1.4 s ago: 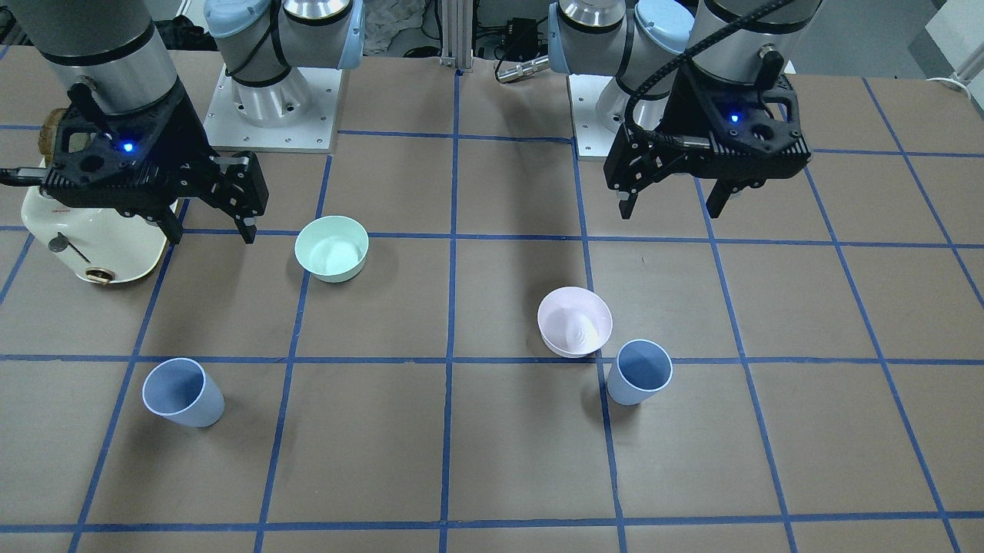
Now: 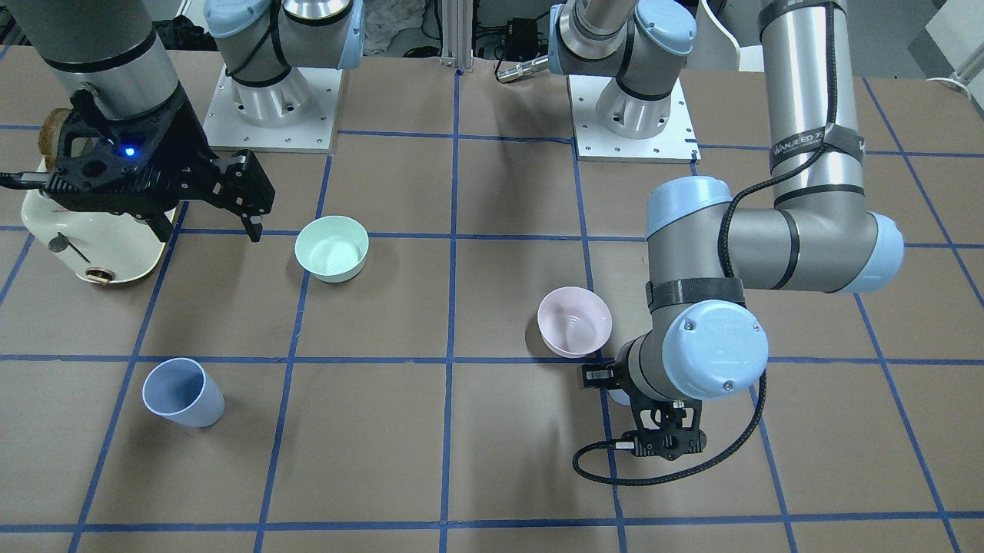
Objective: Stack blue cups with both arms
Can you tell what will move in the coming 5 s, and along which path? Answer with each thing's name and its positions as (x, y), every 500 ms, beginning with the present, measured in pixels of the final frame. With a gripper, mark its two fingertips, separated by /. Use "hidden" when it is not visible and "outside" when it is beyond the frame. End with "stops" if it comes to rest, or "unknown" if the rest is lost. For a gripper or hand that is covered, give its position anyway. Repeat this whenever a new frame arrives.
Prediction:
blue cup: (640, 372) (628, 378) (616, 384) (584, 372) (522, 333) (461, 295) (449, 287) stops
robot's left gripper: (648, 373)/(596, 377) (637, 367)/(596, 371) (613, 377)/(611, 377) (551, 380)/(548, 380) (439, 328)/(436, 329) (429, 288)/(427, 289) (443, 287)/(417, 298) (476, 279)/(417, 301) (599, 254)/(528, 260) (647, 199)/(571, 195) (674, 195)/(599, 194)
robot's right gripper: (255, 236)/(173, 236) (255, 235)/(173, 236) (255, 235)/(173, 235) (255, 234)/(173, 235) (255, 234)/(173, 235) (256, 234)/(174, 235) (257, 235)/(176, 236) (223, 267)/(143, 265) (160, 347)/(86, 342) (157, 382)/(90, 378) (173, 387)/(116, 384)

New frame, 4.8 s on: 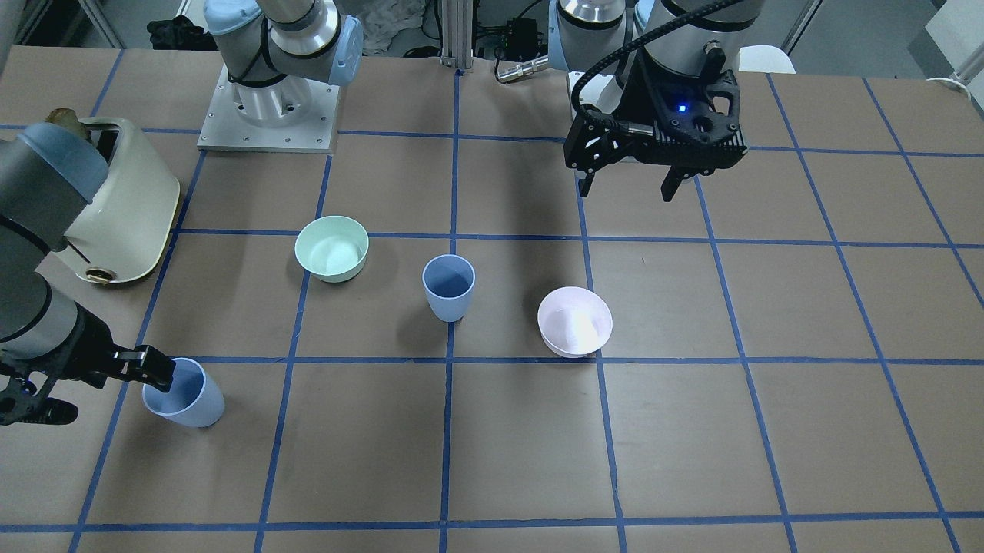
blue cup: (183, 392) (184, 390) (191, 378) (230, 352) (316, 307) (402, 263) (442, 247) (442, 259) (442, 269) stops
robot's left gripper: (660, 195)/(585, 192) (679, 194)/(605, 194) stops
robot's right gripper: (167, 384)/(105, 381) (172, 390)/(134, 388) (155, 385)/(150, 384) (171, 355)/(168, 355) (273, 284)/(270, 284) (392, 230)/(389, 230) (417, 225)/(414, 225) (419, 233)/(416, 233) (422, 244)/(415, 243) (425, 254)/(387, 249) (320, 278)/(254, 276)

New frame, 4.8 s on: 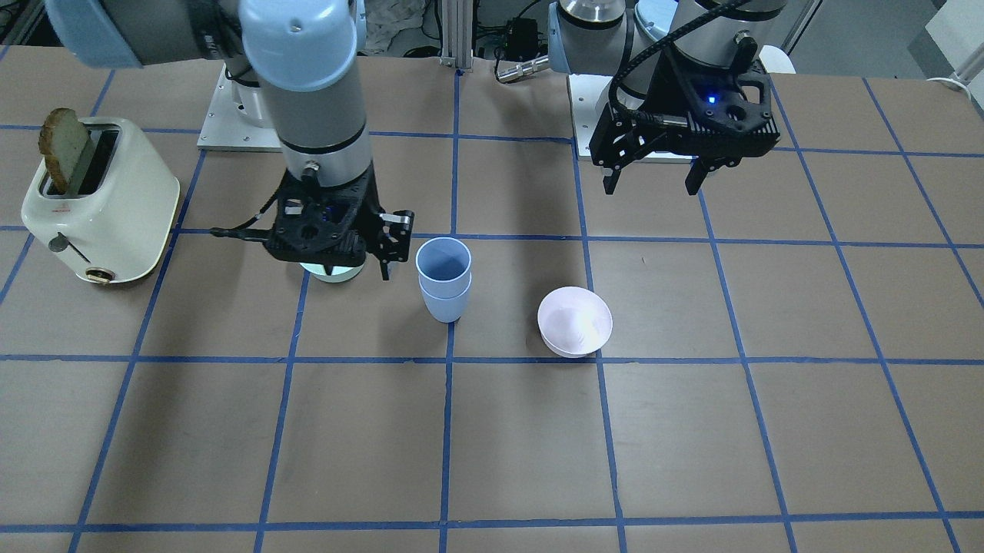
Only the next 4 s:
robot's right gripper: (384, 271)/(333, 267) (263, 258)/(189, 260) (241, 238)/(154, 244) (244, 236)/(159, 248) (242, 227)/(158, 238) (239, 218)/(155, 225) stops

